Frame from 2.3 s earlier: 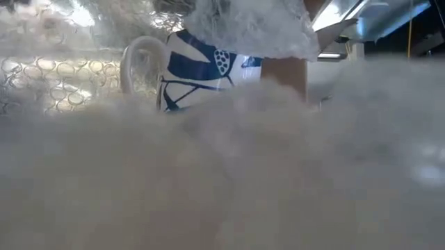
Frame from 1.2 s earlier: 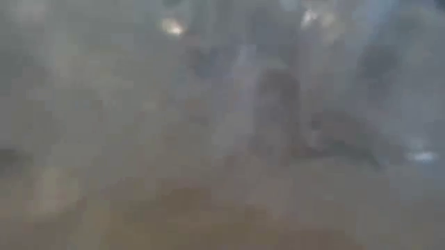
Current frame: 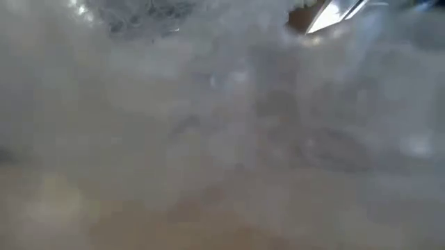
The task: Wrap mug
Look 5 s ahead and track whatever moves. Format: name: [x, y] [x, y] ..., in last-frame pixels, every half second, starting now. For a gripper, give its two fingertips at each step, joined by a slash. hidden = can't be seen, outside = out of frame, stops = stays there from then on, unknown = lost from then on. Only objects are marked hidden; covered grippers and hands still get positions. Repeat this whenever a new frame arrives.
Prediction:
bubble wrap sheet: [222, 122] [222, 122] [234, 119] [249, 113] [265, 107] [266, 107] [257, 111] [266, 108] [273, 108] [280, 108] [285, 106]
left gripper: outside outside outside outside [94, 35]/[85, 54] [94, 24]/[83, 39] [94, 7]/[80, 14] outside [83, 17]/[34, 41] [144, 32]/[105, 73] [200, 13]/[119, 50]

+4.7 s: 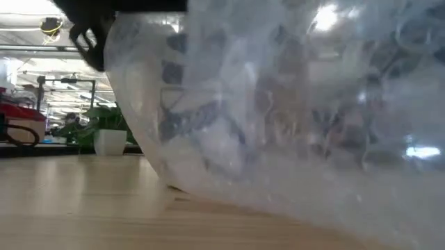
blue and white mug: [203, 108] [203, 108] [203, 108] [203, 109] [202, 111] [198, 111] [193, 112] [195, 112] [210, 112] [219, 113] [225, 114]
bubble wrap sheet: [285, 108] [285, 104] [285, 101] [285, 101] [285, 101] [283, 104] [282, 108] [284, 106] [292, 104] [299, 104] [302, 104]
left gripper: [189, 6]/[115, 62] [207, 17]/[122, 42] [198, 21]/[116, 35] [192, 27]/[113, 41] [176, 28]/[104, 45] [119, 14]/[65, 27] [63, 0]/[26, 10] [102, 73]/[14, 61] [174, 59]/[78, 69] [191, 39]/[95, 62] [202, 32]/[109, 57]
right gripper: outside outside outside outside [201, 11]/[215, 10] [198, 13]/[214, 10] [195, 15]/[212, 10] [198, 17]/[219, 12] [212, 24]/[233, 17] [227, 20]/[246, 15] [241, 15]/[258, 12]

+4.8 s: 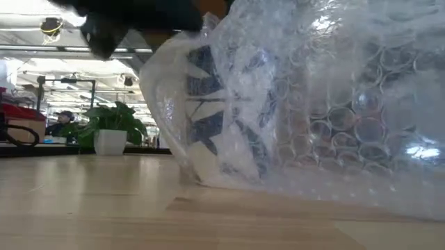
blue and white mug: [225, 114] [225, 114] [225, 114] [226, 114] [227, 114] [227, 114] [227, 114] [227, 114] [231, 114] [235, 114] [235, 114]
bubble wrap sheet: [302, 104] [302, 104] [303, 115] [300, 127] [302, 130] [302, 127] [302, 127] [303, 127] [308, 125] [314, 124] [313, 122]
left gripper: [202, 26]/[106, 57] [202, 40]/[113, 58] [205, 39]/[117, 58] [172, 20]/[104, 47] [137, 10]/[98, 43] [192, 33]/[124, 61] [202, 40]/[135, 68] [206, 45]/[145, 75] [216, 45]/[159, 76] [216, 51]/[168, 80] [223, 44]/[172, 75]
right gripper: [236, 17]/[254, 14] [247, 10]/[264, 8] [243, 26]/[262, 23] [233, 46]/[255, 44] [235, 47]/[259, 45] [239, 40]/[263, 36] outside outside outside outside outside

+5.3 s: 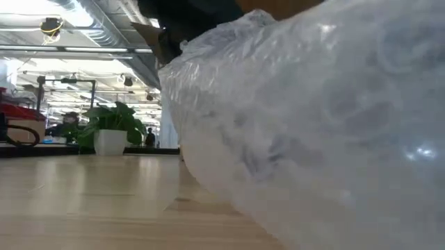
bubble wrap sheet: [311, 122] [302, 120] [296, 117] [283, 106] [289, 116] [292, 119] [292, 119] [292, 119] [292, 119] [292, 119] [273, 104]
left gripper: [233, 38]/[177, 68] [216, 24]/[163, 59] [204, 17]/[157, 48] [180, 2]/[138, 19] [143, 10]/[82, 28] [123, 19]/[56, 39] [117, 12]/[53, 40] [112, 17]/[47, 42] [104, 37]/[40, 48] [96, 56]/[33, 54] [94, 63]/[31, 57]

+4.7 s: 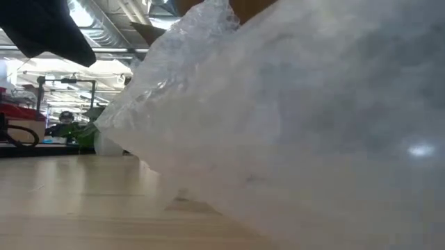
bubble wrap sheet: [292, 119] [261, 94] [213, 94] [205, 98] [201, 99] [208, 99] [217, 99] [220, 99] [220, 99] [216, 99] [223, 104]
left gripper: [93, 64]/[31, 57] [94, 63]/[31, 57] [98, 58]/[32, 56] [114, 34]/[51, 51] [157, 19]/[100, 48] [188, 19]/[130, 46] [191, 10]/[122, 36] [195, 12]/[128, 39] [169, 15]/[103, 46] [119, 16]/[50, 49] [101, 31]/[32, 60]
right gripper: outside outside [219, 21]/[236, 17] [255, 44]/[273, 40] [256, 53]/[276, 49] [253, 50]/[274, 45] [250, 31]/[271, 26] outside [237, 25]/[261, 26] [234, 36]/[257, 34] [239, 47]/[261, 44]

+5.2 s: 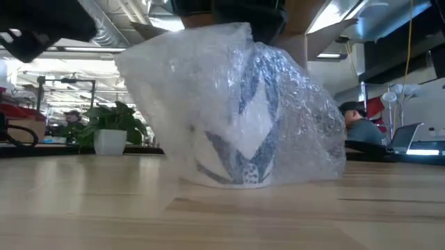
blue and white mug: [233, 115] [242, 115] stops
bubble wrap sheet: [229, 107] [243, 109] [243, 108] stops
left gripper: [96, 35]/[28, 62] [89, 56]/[13, 76] [103, 34]/[46, 61] [117, 13]/[79, 46] [111, 0]/[88, 13] [33, 0]/[16, 22] [20, 18]/[2, 39] [92, 26]/[89, 64] [122, 35]/[116, 78] [153, 38]/[126, 85] [183, 18]/[151, 38]
right gripper: [243, 52]/[264, 50] [247, 56]/[270, 53] [266, 43]/[284, 38] [284, 30]/[299, 23] outside outside outside outside outside [382, 127]/[415, 161] [400, 116]/[409, 137]

